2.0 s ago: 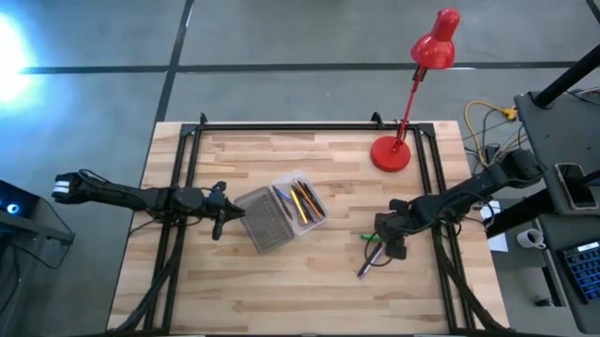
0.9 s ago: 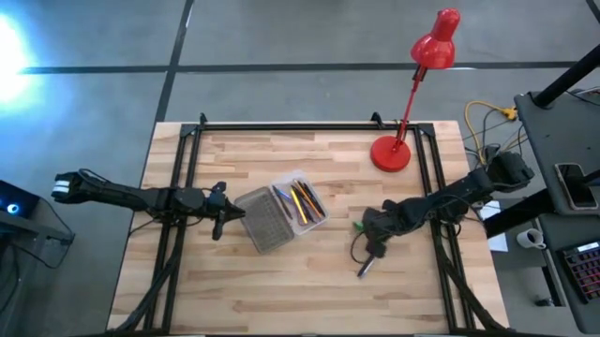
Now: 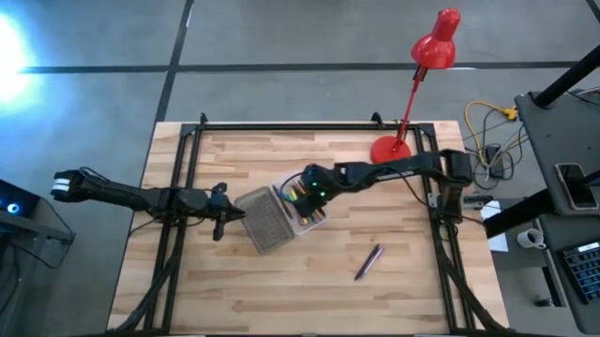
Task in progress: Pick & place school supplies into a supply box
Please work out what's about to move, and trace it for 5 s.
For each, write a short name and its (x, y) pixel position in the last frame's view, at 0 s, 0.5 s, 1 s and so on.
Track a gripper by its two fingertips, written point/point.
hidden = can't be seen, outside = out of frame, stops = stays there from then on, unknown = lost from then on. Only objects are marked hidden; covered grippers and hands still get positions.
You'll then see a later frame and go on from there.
black pen: (367, 262) (367, 262) (367, 262) (367, 262) (366, 263) (342, 242) (318, 221) (294, 199) (289, 206) stops
light purple pen: (372, 262) (372, 262) (372, 262) (372, 263) (378, 271) stops
robot's right gripper: (301, 206)/(304, 204) (329, 216)/(331, 206) (373, 246)/(371, 238) (374, 257)/(371, 249) (370, 260)/(367, 251) (368, 255)/(368, 254) (331, 218)/(331, 217) (299, 204)/(300, 204) (301, 208)/(306, 203) (363, 242)/(361, 233) (388, 267)/(385, 257)

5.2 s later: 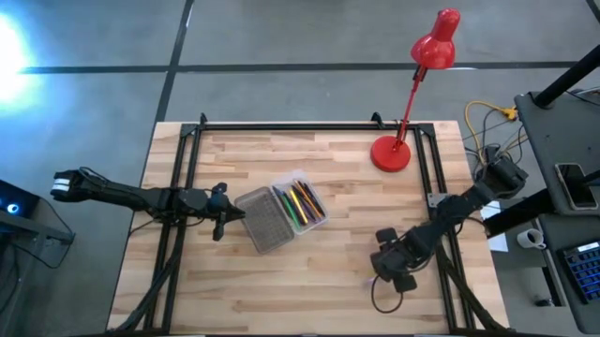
light purple pen: (381, 275) (381, 275) (380, 269) (363, 250) (336, 226) (308, 201) (302, 198) (301, 200) stops
robot's left gripper: (245, 214)/(245, 216) (245, 214)/(245, 216) (245, 214)/(245, 216) (245, 214)/(245, 216) (245, 214)/(245, 216) (245, 214)/(245, 216) (245, 214)/(245, 216) (245, 212)/(245, 215) (249, 195)/(249, 197) (246, 190)/(246, 191) (246, 182)/(246, 182)
robot's right gripper: (388, 271)/(385, 261) (385, 275)/(381, 265) (382, 265)/(381, 263) (364, 240)/(364, 240) (313, 208)/(314, 207) (301, 204)/(304, 202) (310, 190)/(316, 184) (322, 200)/(327, 196) (324, 208)/(329, 205) (334, 201)/(334, 201) (334, 185)/(334, 185)

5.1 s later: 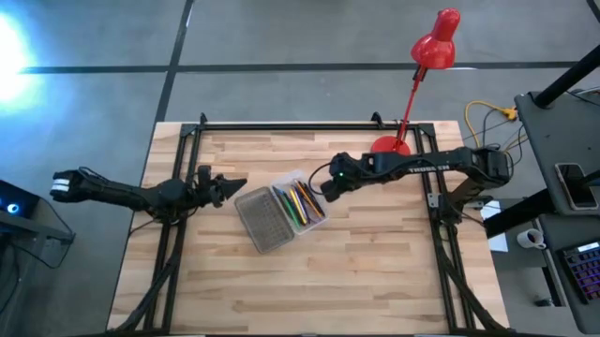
plastic supply box with gray lid: (281, 212) (281, 212) (281, 212) (281, 212) (287, 208) (292, 205) (294, 204) (296, 205) (299, 206) (301, 206) (297, 203)
robot's left gripper: (246, 180)/(246, 180) (235, 207)/(235, 207) (238, 234)/(238, 234) (249, 232)/(249, 232) (255, 221)/(255, 221) (266, 210)/(266, 210) (274, 201)/(274, 201) (277, 198)/(277, 198) (292, 191)/(292, 191) (311, 205)/(311, 205) (306, 193)/(306, 193)
robot's right gripper: (334, 184)/(334, 184) (339, 178)/(339, 178) (341, 177)/(341, 177) (330, 192)/(330, 192) (327, 196)/(327, 196) (326, 203)/(326, 203) (319, 213)/(319, 213) (325, 203)/(325, 203) (325, 204)/(325, 204) (321, 204)/(321, 204) (325, 191)/(325, 191)

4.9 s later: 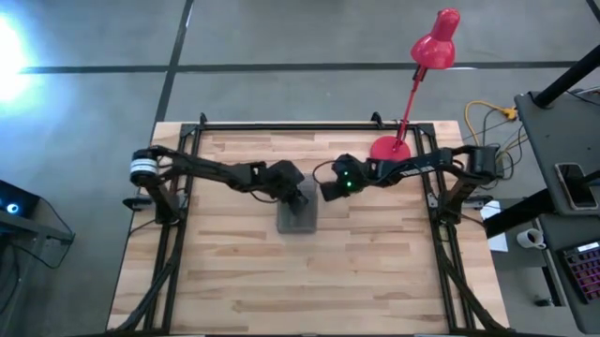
robot's left gripper: (308, 200)/(308, 200) (277, 182)/(277, 182) (249, 179)/(249, 179) (235, 189)/(235, 189) (238, 193)/(238, 193) (235, 195)/(235, 195) (241, 199)/(241, 199) (245, 205)/(245, 205) (247, 208)/(247, 208) stops
robot's right gripper: (324, 197)/(324, 197) (332, 178)/(332, 178) (356, 171)/(356, 171) (379, 188)/(379, 187) (380, 194)/(380, 194) stops

